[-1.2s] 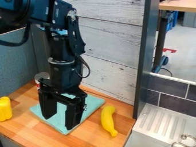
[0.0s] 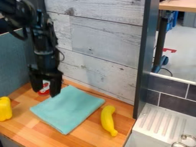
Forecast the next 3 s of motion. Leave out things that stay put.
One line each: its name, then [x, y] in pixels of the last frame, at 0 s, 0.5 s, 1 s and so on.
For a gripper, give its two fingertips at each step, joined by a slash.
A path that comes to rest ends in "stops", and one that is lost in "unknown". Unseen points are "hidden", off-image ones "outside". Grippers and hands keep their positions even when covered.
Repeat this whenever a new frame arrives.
teal cloth: [67, 109] [66, 111] [64, 114] [63, 117] [61, 123] [60, 130] [60, 133]
black robot gripper: [37, 92]/[54, 97] [38, 102]/[55, 107] [39, 113]/[56, 118] [39, 122]/[57, 127] [34, 125]/[54, 131] [29, 128]/[51, 135] [26, 130]/[49, 137]

